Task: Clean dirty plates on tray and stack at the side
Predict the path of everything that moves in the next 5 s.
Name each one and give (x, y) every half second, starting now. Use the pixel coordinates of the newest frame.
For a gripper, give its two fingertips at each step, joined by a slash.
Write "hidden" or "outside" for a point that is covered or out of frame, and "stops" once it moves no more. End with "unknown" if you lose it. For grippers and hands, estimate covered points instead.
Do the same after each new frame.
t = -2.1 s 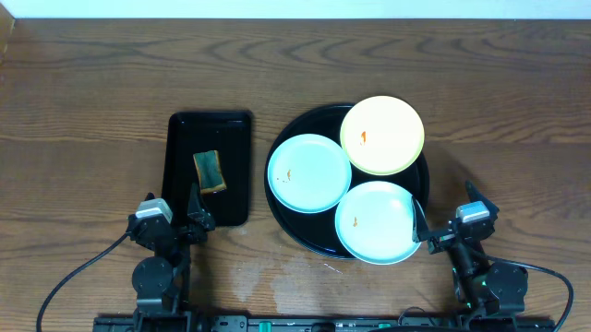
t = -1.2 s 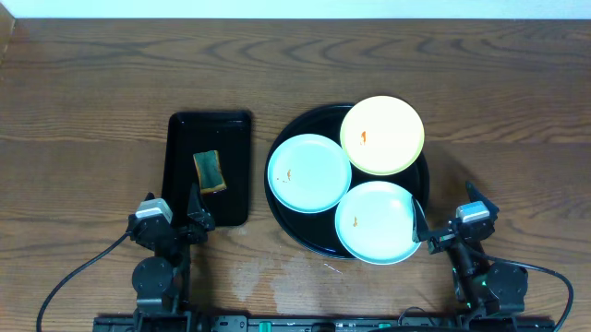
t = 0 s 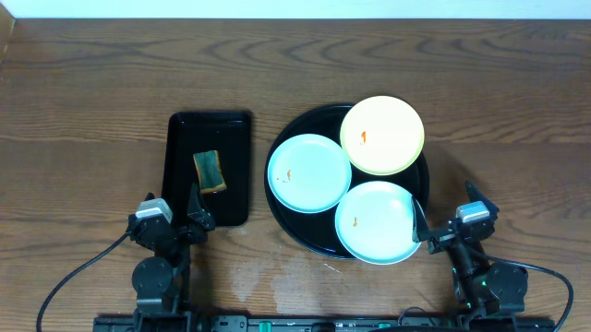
robot's left gripper: (153, 194)/(194, 186) (177, 185)/(217, 186) (192, 158)/(230, 157) (223, 166)/(255, 158) (236, 169)/(269, 167) (247, 172)/(263, 171) (185, 175)/(208, 165) (198, 176)/(212, 172) (195, 170)/(216, 165) (205, 178)/(213, 176) (221, 173)/(222, 172)
robot's right gripper: (413, 197)/(462, 184) (410, 196)/(458, 179) (405, 161)/(448, 145) (363, 138)/(389, 136) (342, 173)/(356, 174) (346, 169)/(346, 169) stops

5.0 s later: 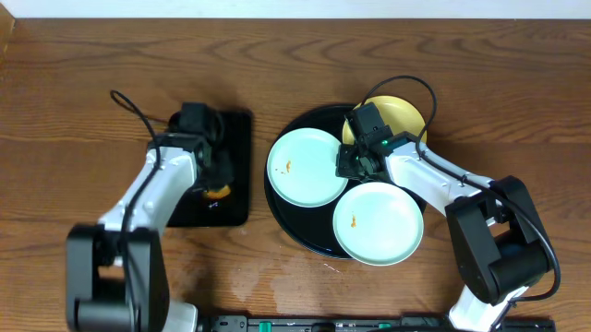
green and yellow sponge: (214, 178) (300, 159) (289, 150) (278, 141) (270, 136) (270, 148) (281, 160) (309, 173) (290, 157) (264, 138) (216, 136)
robot's left gripper: (217, 176)/(219, 176) (300, 160)/(302, 160) (305, 171)/(307, 171) (273, 154)/(275, 154) (253, 139)/(255, 139) (222, 154)/(224, 154) (288, 152)/(289, 152) (317, 178)/(319, 177) (279, 165)/(281, 165) (255, 147)/(257, 147) (205, 145)/(207, 144)

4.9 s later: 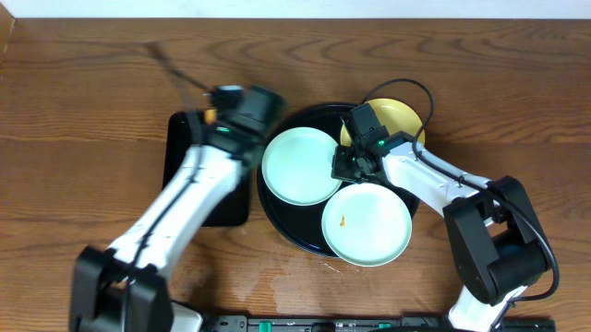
light blue plate: (303, 166) (303, 169) (315, 158) (317, 154) (317, 149) (317, 144) (317, 138) (317, 138) (317, 138) (335, 135) (354, 131)
green and yellow sponge: (218, 127) (207, 172) (207, 184) stops
robot's left gripper: (218, 137)/(220, 137) (201, 173)/(206, 171) (194, 175)/(221, 166) (186, 166)/(222, 155) stops
robot's right gripper: (341, 170)/(341, 170) (339, 162)/(339, 162) (350, 139)/(350, 139) (348, 130)/(348, 130) (335, 124)/(335, 124) (332, 123)/(332, 123) (335, 122)/(335, 122) (335, 122)/(335, 122) (335, 122)/(335, 122) (335, 122)/(335, 122) (385, 124)/(385, 124)

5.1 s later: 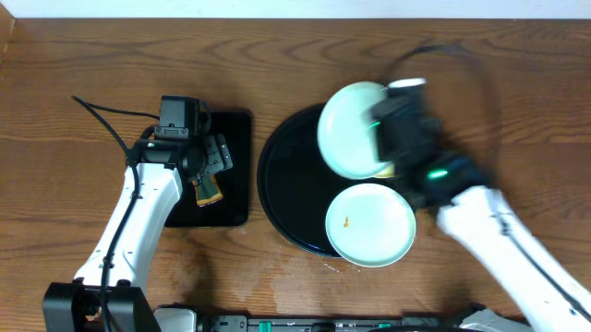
light blue plate: (357, 130) (459, 142) (505, 157) stops
yellow plate: (382, 137) (382, 137) (382, 137) (382, 137) (382, 137) (374, 145) (349, 149) (340, 148) stops
light blue plate: (370, 225) (370, 225) (370, 225) (370, 225) (370, 225) (370, 226) (367, 228) (365, 229) (363, 230) stops
robot's left gripper: (185, 166)/(223, 155) (185, 166)/(223, 155) (186, 166)/(223, 154) (185, 166)/(223, 154) (185, 170)/(223, 159) (185, 170)/(223, 159) (185, 170)/(223, 159) (185, 170)/(223, 159) (185, 170)/(223, 159) (192, 171)/(223, 162) (208, 183)/(211, 182)
robot's right gripper: (406, 121)/(406, 121) (515, 151)/(515, 151) (526, 179)/(535, 192) (476, 129)/(489, 136) (418, 139)/(425, 140) (412, 144)/(412, 144) (381, 159)/(382, 159) (378, 147)/(381, 147) (376, 147)/(376, 147) (378, 153)/(378, 153) (379, 153)/(379, 153)

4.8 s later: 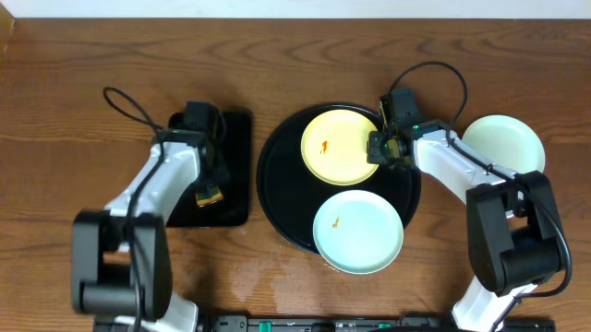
yellow plate: (342, 147) (342, 147) (342, 147) (342, 147) (342, 147) (342, 147) (342, 147) (338, 150) (335, 153) (335, 157) (337, 161)
light blue plate: (358, 231) (358, 231) (358, 231) (358, 231) (358, 231) (358, 231) (358, 231) (355, 234) (352, 236) (352, 239) (352, 243)
green and yellow sponge: (207, 184) (210, 184) (210, 186) (211, 181) (271, 142) (334, 136) (338, 143) (320, 138) (301, 133) (265, 152) (224, 178)
robot's left gripper: (194, 185)/(215, 178) (206, 185)/(213, 184) (199, 185)/(220, 180) (209, 190)/(211, 189) (271, 140)/(273, 140) (335, 140)/(336, 140) (339, 148)/(341, 148) (306, 140)/(308, 140) (292, 141)/(294, 142) (228, 143)/(230, 143) (205, 183)/(218, 181)

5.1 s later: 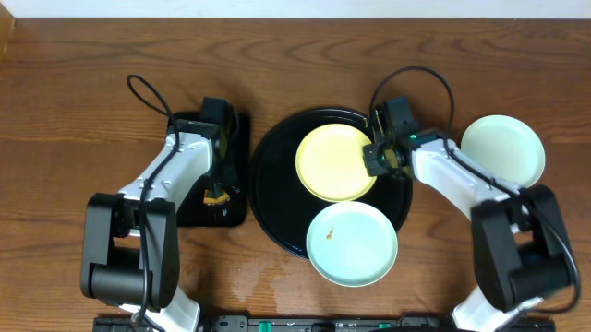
yellow plate: (337, 162) (338, 164) (340, 164) (340, 163) (340, 161) (335, 161) (329, 161) (325, 162) (320, 163) (336, 154) (344, 138)
robot's left gripper: (198, 182)/(223, 179) (191, 170)/(229, 162) (188, 166)/(227, 158) stops
robot's right gripper: (376, 158)/(376, 158) (381, 148)/(384, 148) (375, 160)/(379, 159) (376, 157)/(376, 157) (376, 143)/(376, 143) (382, 155)/(390, 155) (370, 153)/(376, 154) (368, 147)/(378, 147) (354, 157)/(355, 156) (372, 143)/(372, 143) (383, 124)/(383, 124)

